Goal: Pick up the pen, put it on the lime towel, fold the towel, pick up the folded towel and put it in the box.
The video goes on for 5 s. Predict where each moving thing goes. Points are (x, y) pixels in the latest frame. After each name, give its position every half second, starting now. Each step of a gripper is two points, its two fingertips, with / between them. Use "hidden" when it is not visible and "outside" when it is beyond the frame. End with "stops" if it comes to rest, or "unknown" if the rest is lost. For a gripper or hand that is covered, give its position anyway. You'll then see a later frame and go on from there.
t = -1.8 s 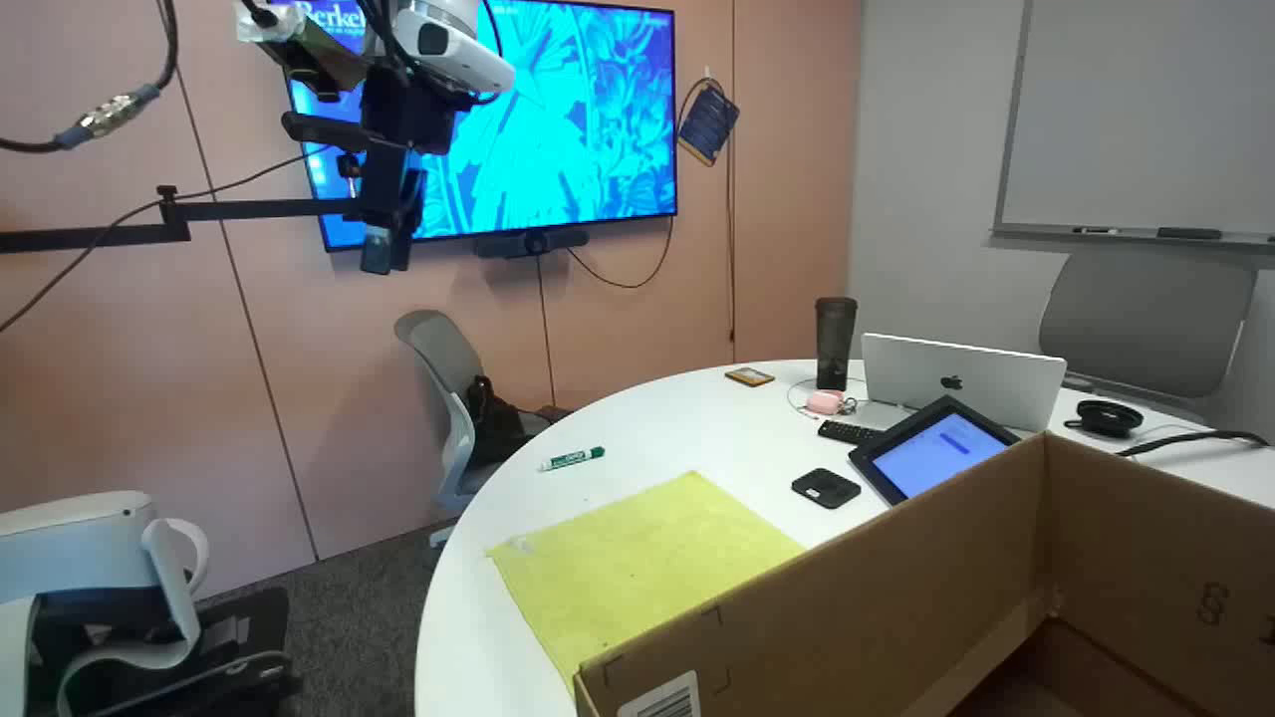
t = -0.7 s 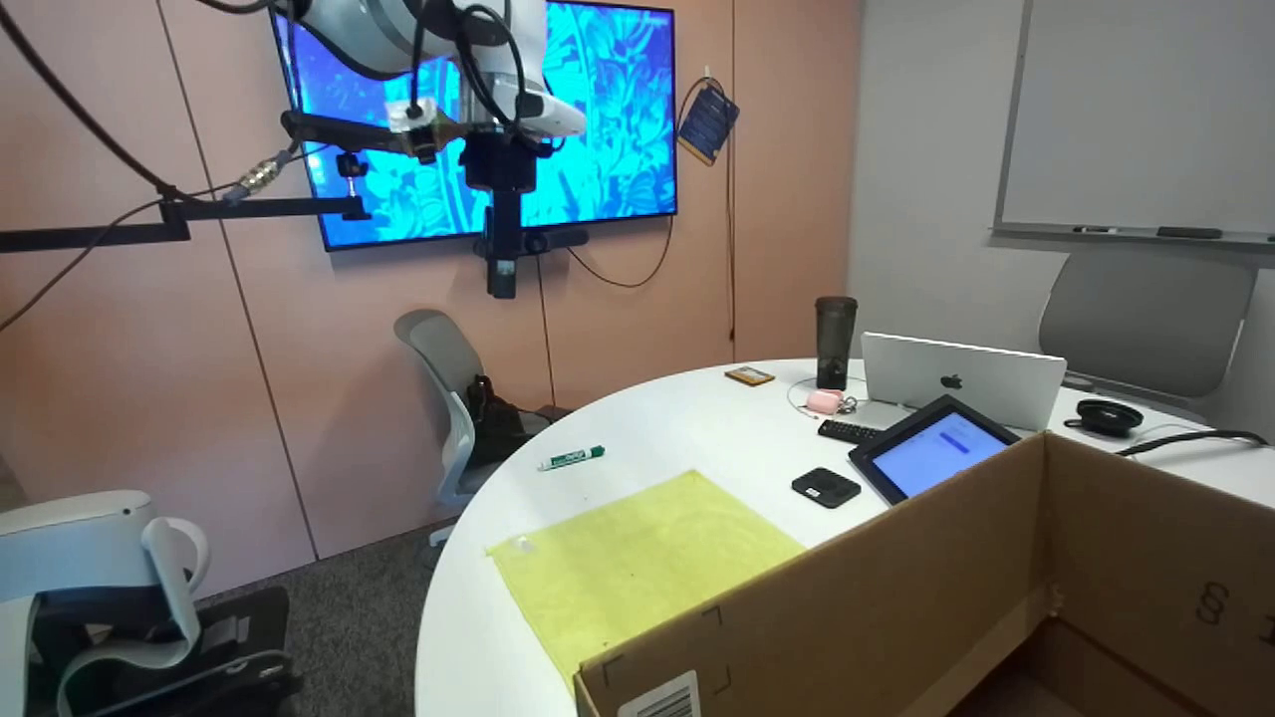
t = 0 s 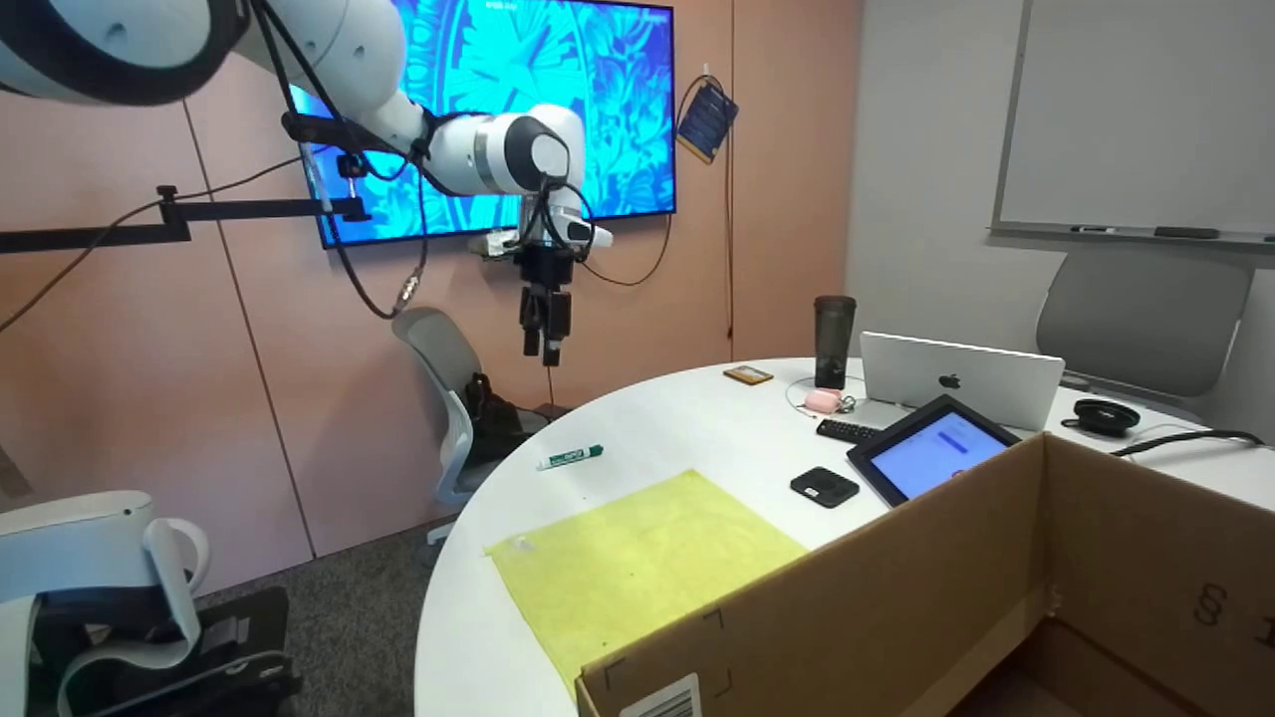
green marker pen: (572, 458) (572, 458) (572, 458) (572, 458) (572, 458) (572, 458) (572, 458) (572, 457) (579, 456) (601, 432) (612, 423)
gripper: (552, 364)/(534, 355) (578, 402)/(556, 388) (580, 423)/(551, 408) (575, 442)/(545, 427) (578, 456)/(550, 440) (586, 464)/(565, 445) (586, 464)/(566, 446) (589, 461)/(580, 453) (599, 465)/(595, 462) (619, 427)/(615, 425) (640, 429)/(636, 425)

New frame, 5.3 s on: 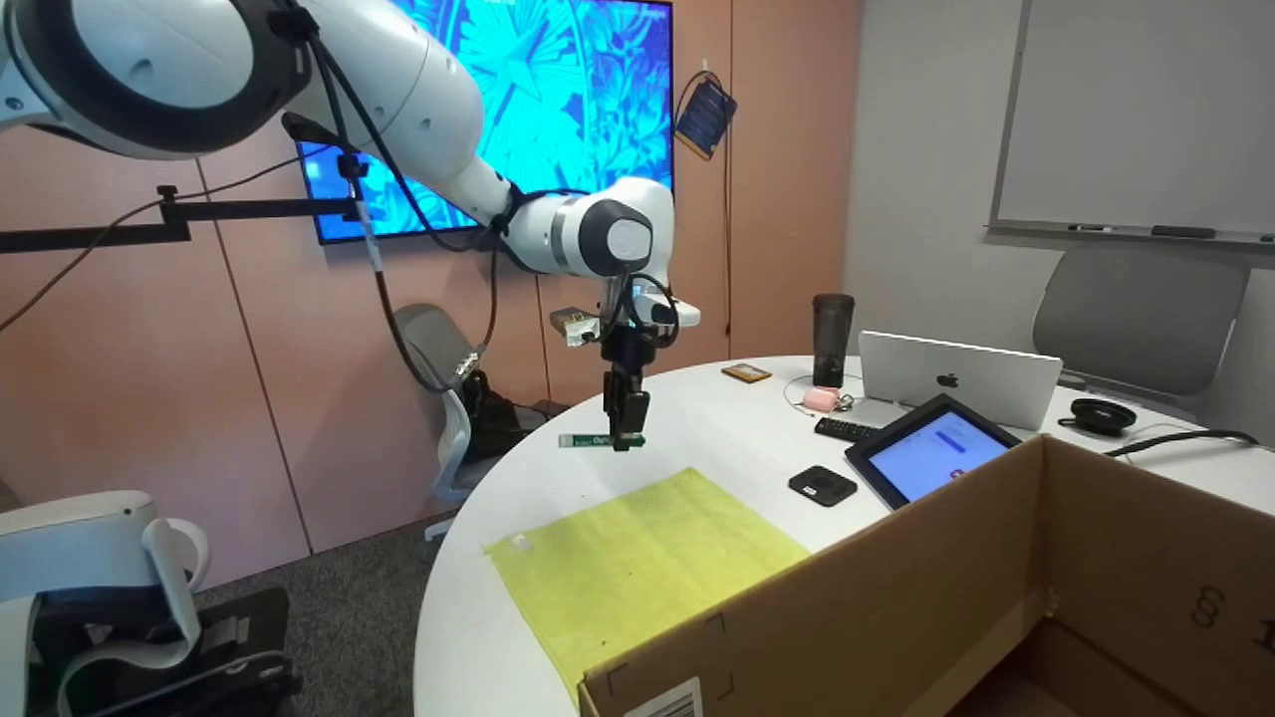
green marker pen: (602, 440) (598, 503) (608, 551) (619, 555) (641, 551) (646, 556) (651, 562) stops
gripper: (623, 453)/(619, 448) (610, 512)/(608, 505) (627, 568)/(626, 560) (636, 567)/(635, 559) (667, 553)/(663, 546) (681, 554)/(666, 538) (681, 550)/(654, 521) (597, 549)/(582, 511) (548, 625)/(553, 572) (572, 682)/(595, 620) (590, 705)/(605, 638)

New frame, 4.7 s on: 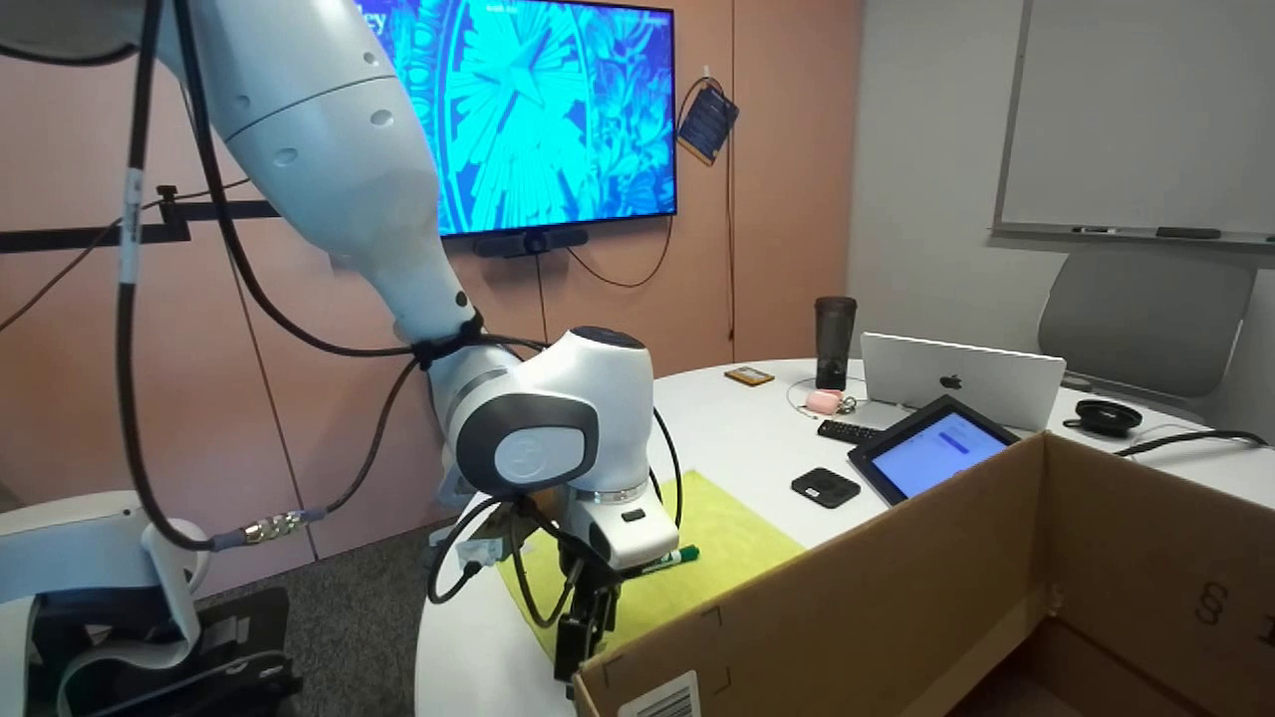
lime towel: (640, 570) (640, 570) (640, 570) (640, 570) (640, 568) (641, 559) (634, 546) (610, 536) (599, 534) stops
gripper: (578, 695)/(602, 630) (602, 709)/(607, 640) outside/(615, 653) (630, 712)/(618, 661) (621, 665)/(619, 659) (620, 619)/(618, 614) (595, 541)/(593, 537) (550, 511)/(548, 509) (542, 520)/(532, 515) (587, 469)/(560, 456) (632, 482)/(616, 456)

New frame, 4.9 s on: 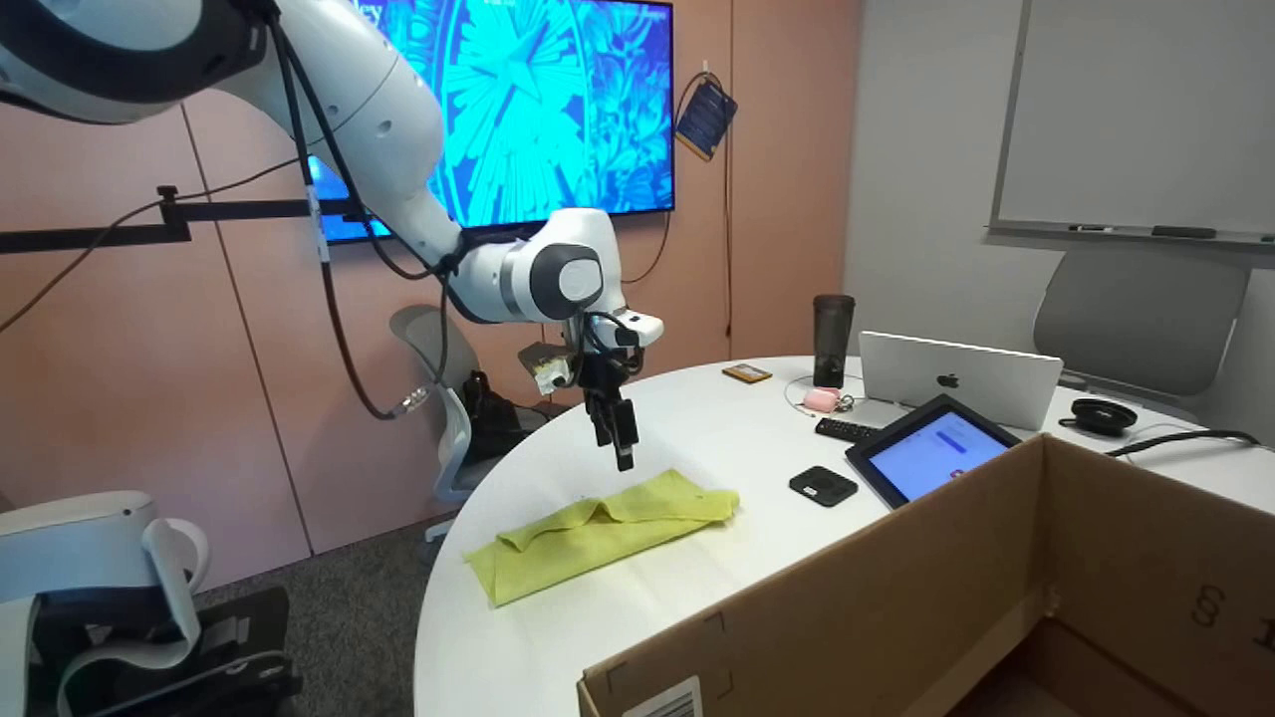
gripper: (627, 467)/(606, 445) (642, 512)/(635, 480) (660, 521)/(653, 488) (664, 522)/(657, 489) (667, 519)/(660, 488) (668, 513)/(664, 498) (670, 505)/(668, 497) (672, 493)/(671, 488) (669, 505)/(668, 497) (667, 508)/(660, 483) (662, 510)/(655, 481)

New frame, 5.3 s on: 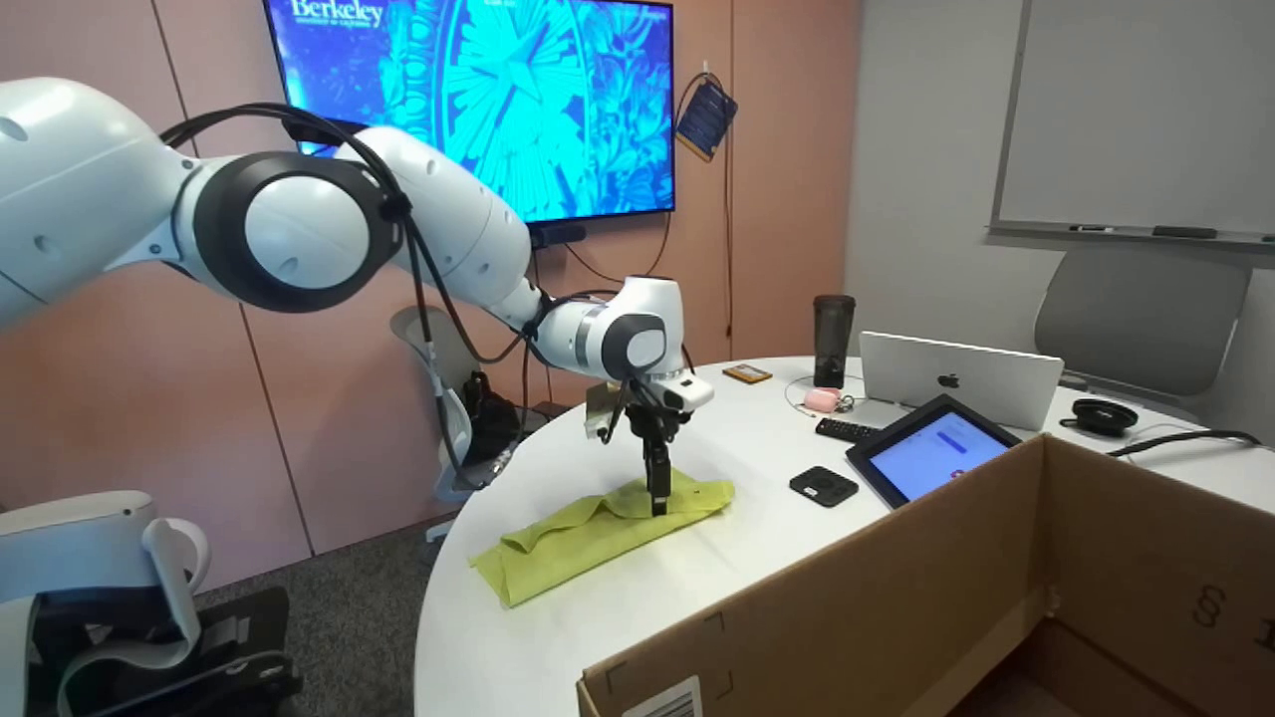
gripper: (660, 514)/(655, 490) (659, 510)/(657, 504) (659, 506)/(659, 505) (660, 475)/(659, 474) (621, 481)/(621, 481) (615, 482)/(608, 470) (598, 453)/(583, 431) (554, 491)/(560, 463) (500, 540)/(531, 512) (479, 568)/(527, 542) (478, 591)/(533, 563)

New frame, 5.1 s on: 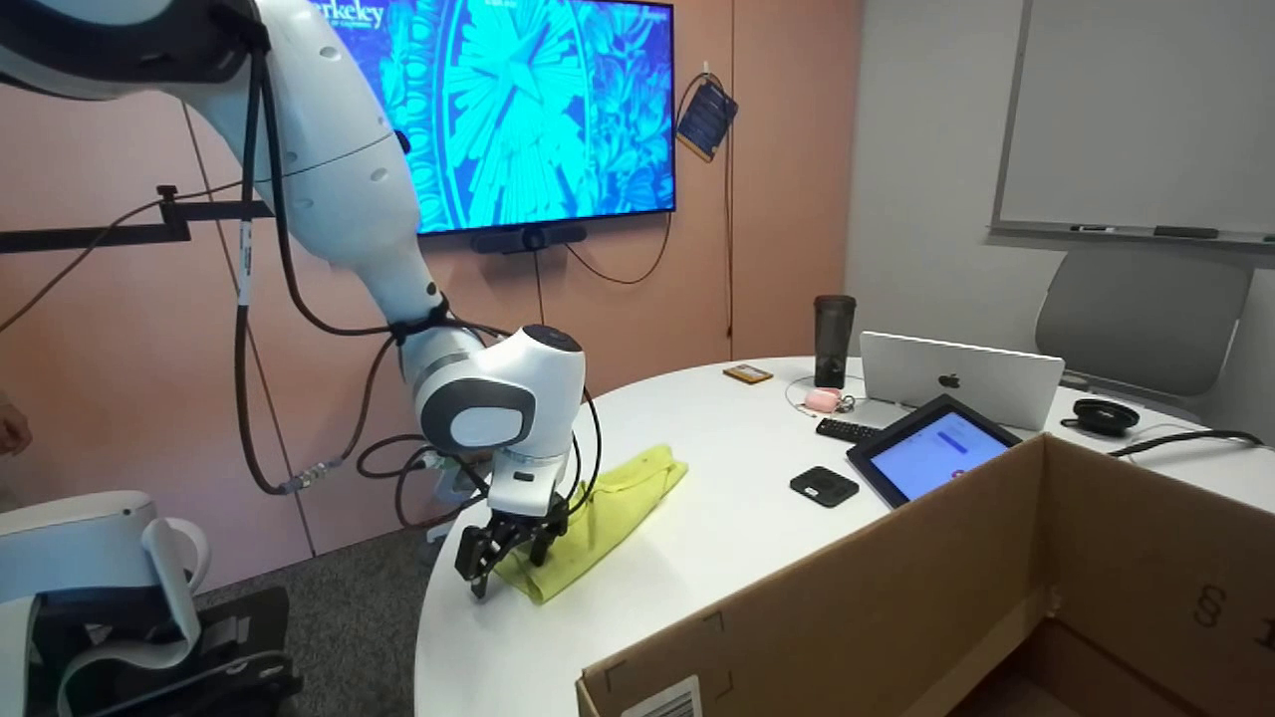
lime towel: (586, 522) (579, 532) (574, 542) (577, 535) (583, 524) (590, 512) (590, 511) (592, 515) (590, 534) (578, 551) (570, 564)
gripper: (480, 592)/(533, 565) (493, 595)/(520, 581) (498, 596)/(502, 594) (515, 577)/(519, 575) (564, 507)/(567, 504) (571, 482)/(572, 480) (574, 500)/(574, 498) (585, 522)/(588, 510) (574, 556)/(587, 527) (553, 585)/(572, 555) (552, 555)/(570, 526)

